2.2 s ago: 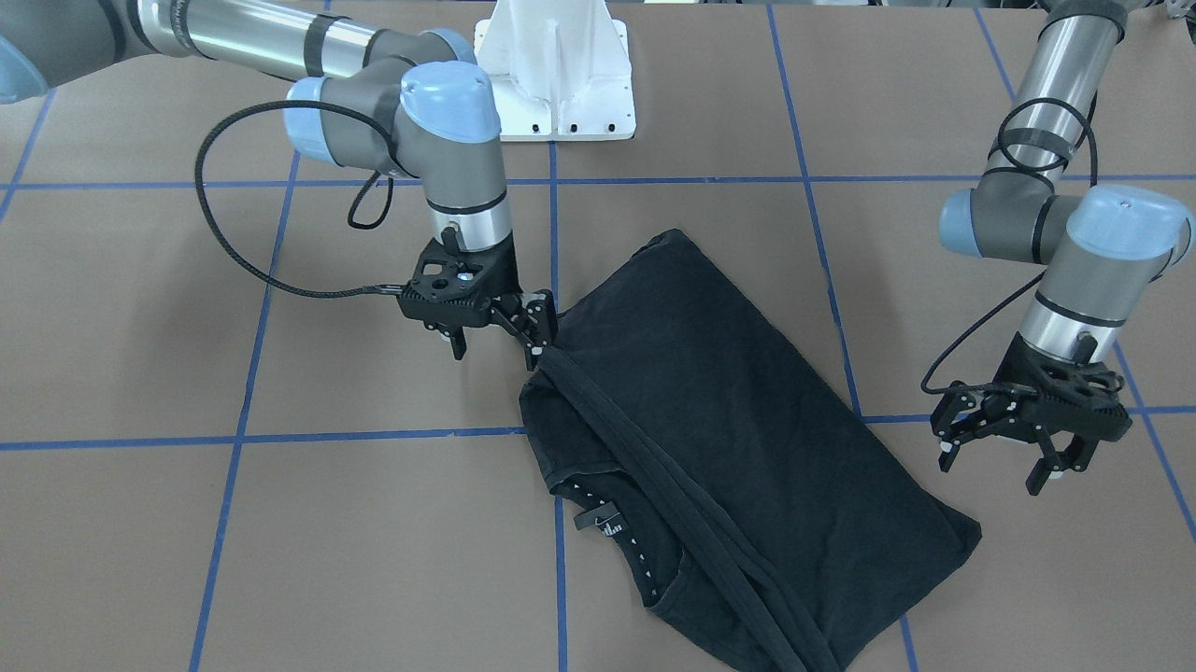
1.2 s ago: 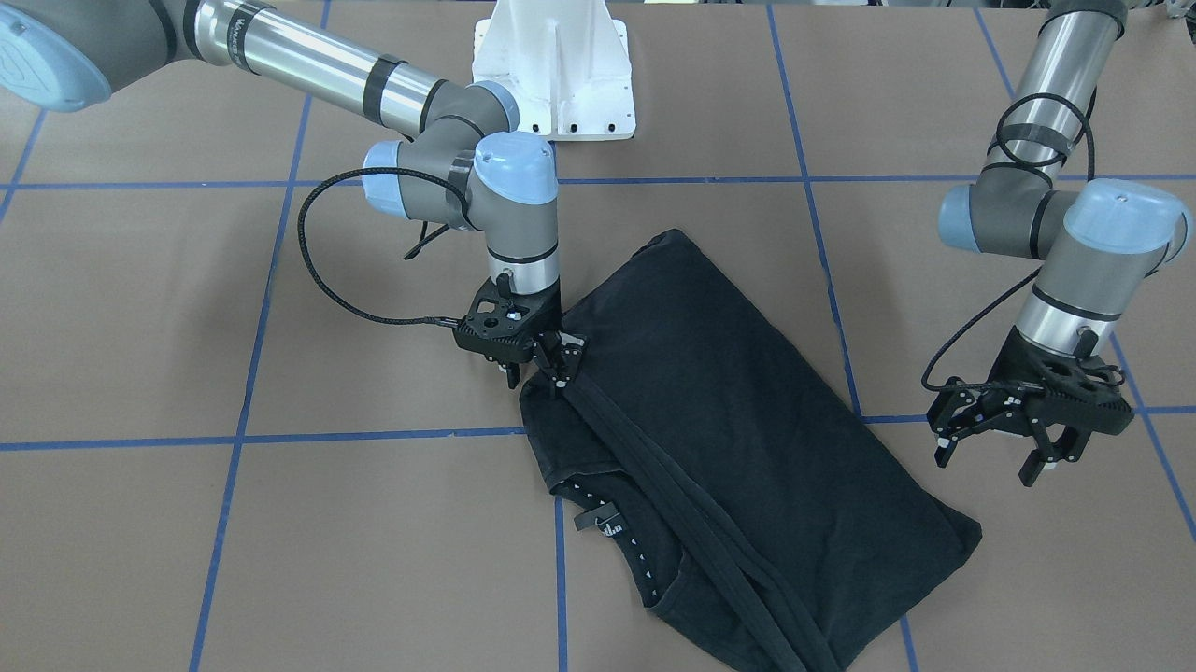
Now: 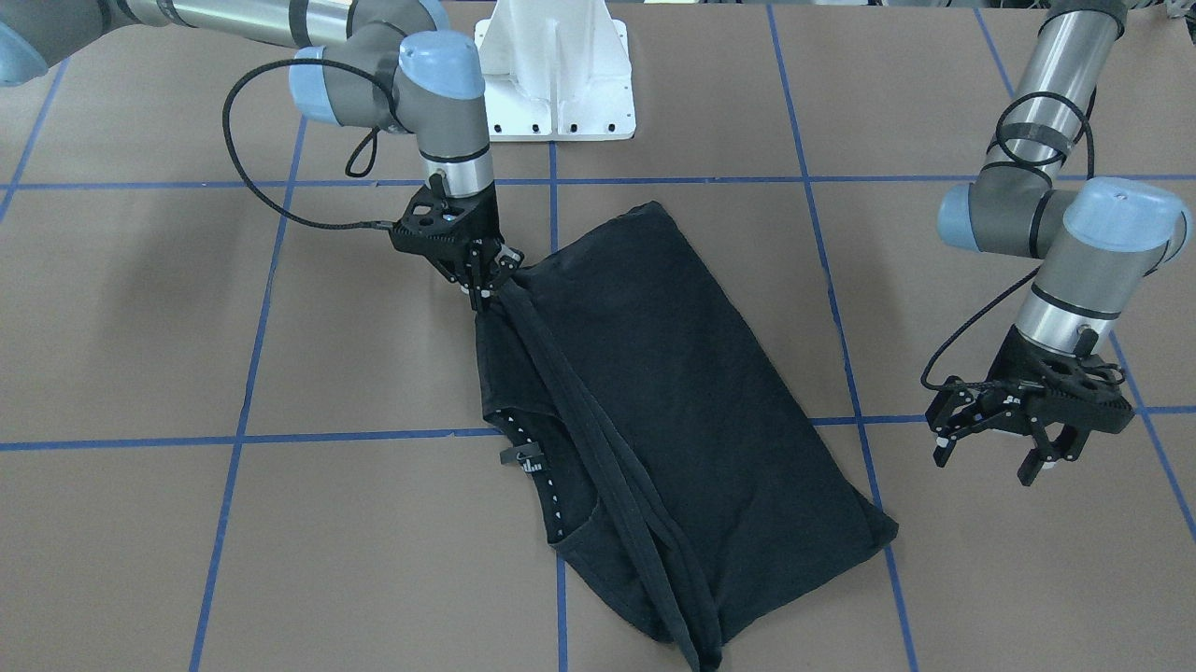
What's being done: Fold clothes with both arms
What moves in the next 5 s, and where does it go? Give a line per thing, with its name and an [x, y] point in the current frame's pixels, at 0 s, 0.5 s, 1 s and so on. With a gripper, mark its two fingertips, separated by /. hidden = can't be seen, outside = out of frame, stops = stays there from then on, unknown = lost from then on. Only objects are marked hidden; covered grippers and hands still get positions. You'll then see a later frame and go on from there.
black T-shirt: [662, 431] [636, 396] [623, 377] stops
robot's right gripper: [483, 313]/[481, 312] [497, 236]/[495, 236] [495, 205]/[489, 205] [511, 222]/[463, 220] [557, 287]/[489, 279] [588, 351]/[523, 337] [573, 366]/[511, 351] [576, 367]/[514, 352] [574, 368]/[513, 354] [562, 368]/[501, 357] [529, 378]/[467, 369]

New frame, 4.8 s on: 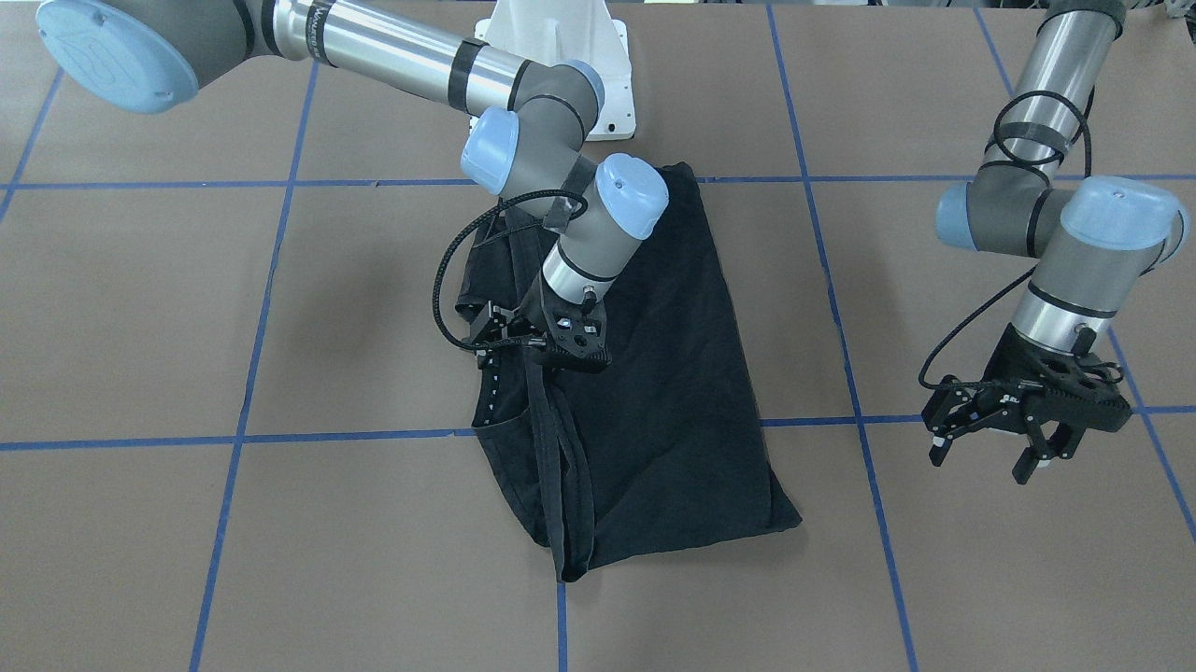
robot's right gripper: [544, 375]/[483, 365] [476, 376]/[412, 369] [479, 355]/[411, 351] [551, 308]/[485, 302] [548, 277]/[488, 267] [529, 275]/[470, 263] [486, 284]/[427, 270] [487, 289]/[422, 280] [562, 338]/[493, 336] [586, 410]/[516, 407] [574, 444]/[506, 441]

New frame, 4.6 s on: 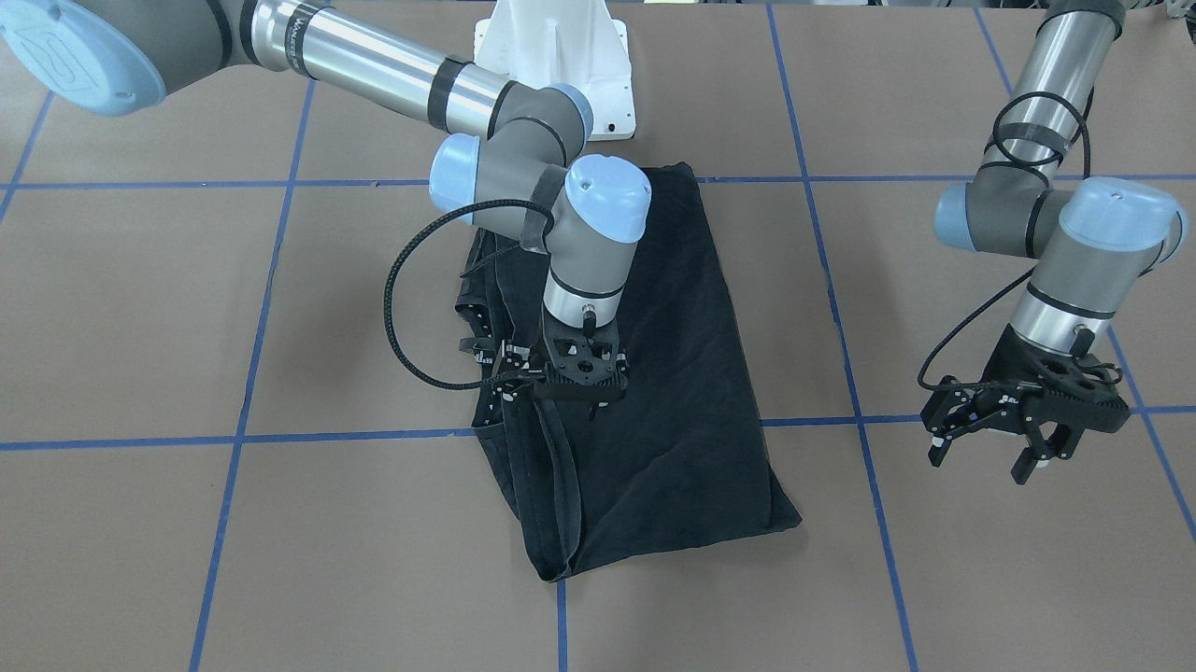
robot's left gripper: [1012, 481]/[934, 463] [1012, 481]/[935, 464] [1012, 481]/[934, 463] [1010, 480]/[933, 463] [1000, 473]/[923, 455] [925, 416]/[856, 398] [818, 310]/[761, 292] [753, 231]/[701, 221] [724, 197]/[672, 193] [705, 193]/[674, 191] [701, 187]/[672, 185]
robot's right gripper: [586, 415]/[516, 412] [572, 446]/[504, 442] [564, 453]/[498, 448] [518, 468]/[449, 462] [494, 460]/[422, 456] [492, 384]/[417, 387] [479, 285]/[406, 291] [482, 251]/[412, 257] stops

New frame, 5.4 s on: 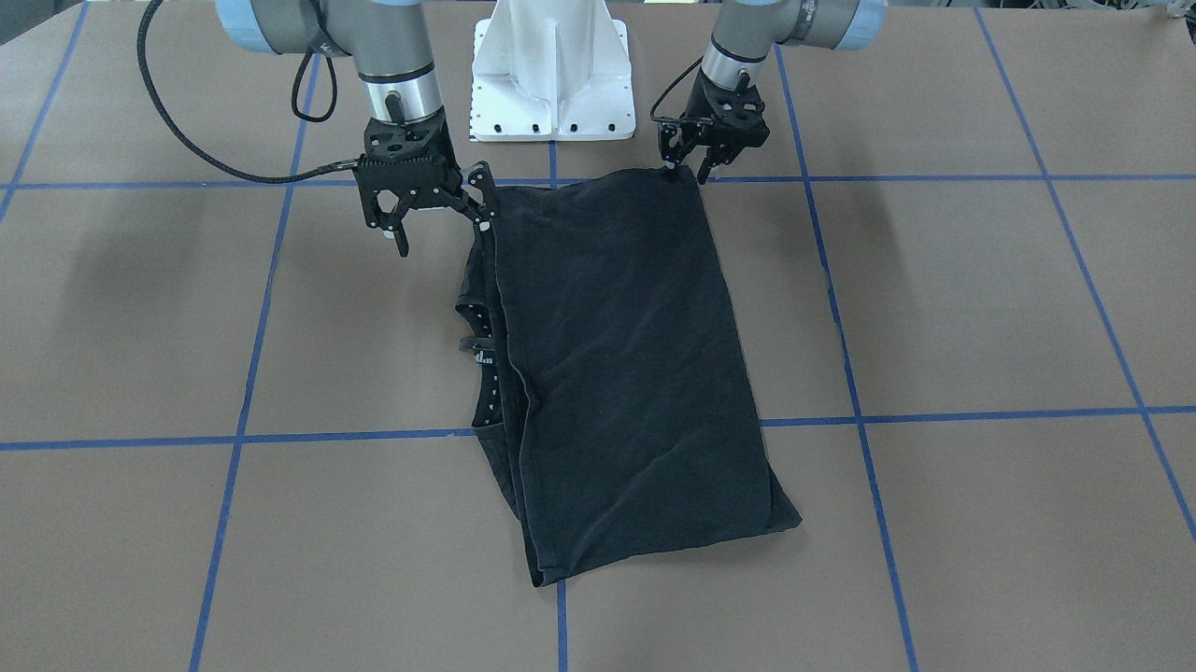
black T-shirt: [620, 373] [620, 373] [620, 373] [620, 373] [620, 373] [620, 373] [620, 373] [620, 373] [620, 373] [620, 373] [617, 347]
robot's left gripper: [699, 183]/[670, 181] [690, 183]/[678, 183] [684, 180]/[684, 180] [683, 179]/[683, 179] [682, 179]/[682, 179] [682, 179]/[682, 179] [683, 179]/[682, 179] [683, 178]/[682, 178] stops
robot's right gripper: [480, 249]/[410, 255] [480, 249]/[410, 255] [494, 238]/[427, 243] [513, 229]/[455, 229] [512, 238]/[472, 234] [506, 242]/[473, 240] [504, 242]/[474, 241] [501, 242]/[470, 240] [494, 241]/[482, 240] stops

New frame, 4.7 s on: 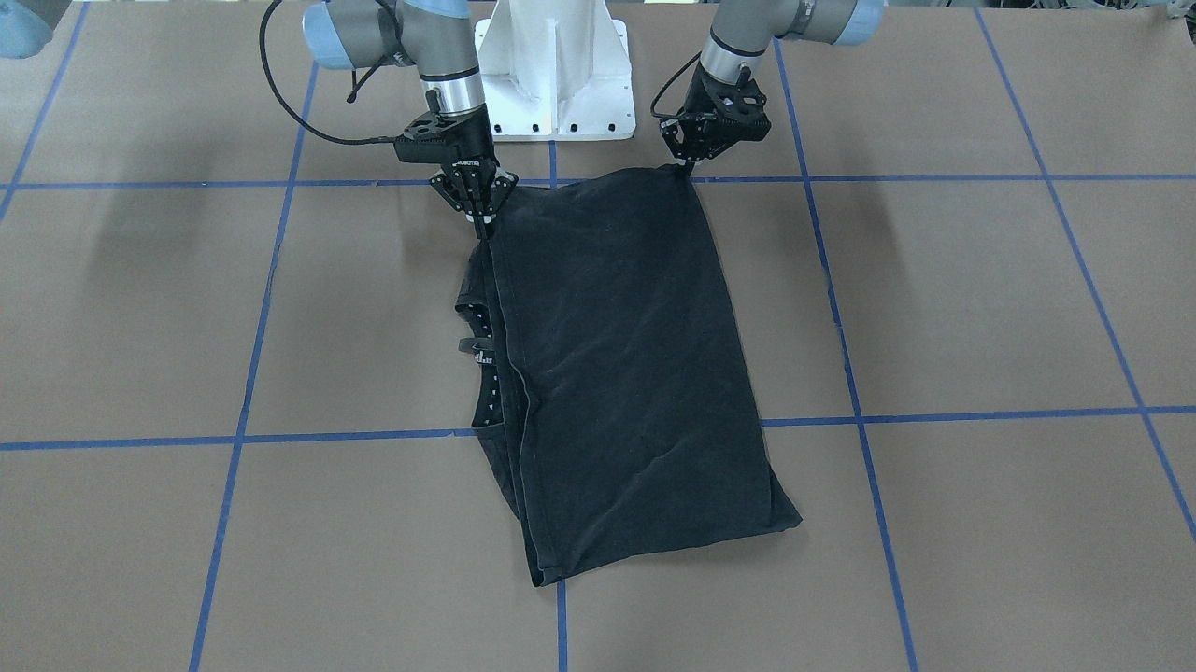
black T-shirt: [620, 373] [614, 330] [608, 288] [608, 280] [613, 305] [619, 331] [625, 353] [629, 364] stops
robot's left gripper: [682, 178]/[682, 178] [673, 151]/[672, 151] [672, 74]/[672, 74] [681, 67]/[681, 67] [681, 145]/[681, 145] [724, 198]/[724, 198] [754, 281]/[753, 281] [770, 361]/[770, 361] [771, 393]/[766, 393] [804, 354]/[744, 350] [820, 340]/[748, 333]
robot's right gripper: [487, 239]/[486, 239] [491, 227]/[489, 227] [484, 159]/[483, 159] [492, 153]/[490, 153] [495, 222]/[493, 222] [507, 279]/[505, 279] [531, 347]/[529, 347] [533, 376]/[531, 376] [541, 395]/[510, 389] [578, 372]/[506, 367] [602, 337]/[545, 334]

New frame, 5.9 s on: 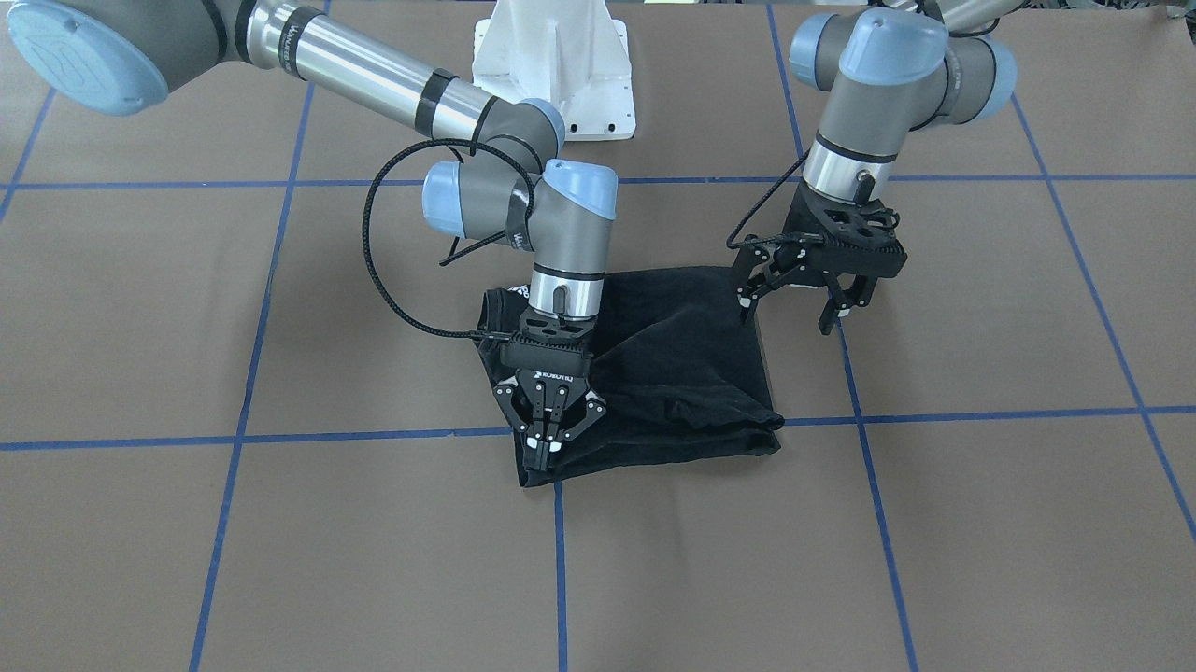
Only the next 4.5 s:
robot's left gripper: [819, 332]/[747, 324] [821, 331]/[749, 323] [829, 317]/[758, 309] [872, 274]/[802, 260] [1019, 266]/[942, 251] outside/[1123, 241] outside outside outside outside
robot's right gripper: [542, 470]/[542, 470] [537, 478]/[537, 478] [490, 398]/[445, 394] [330, 311]/[248, 316] [77, 294]/outside outside outside stops

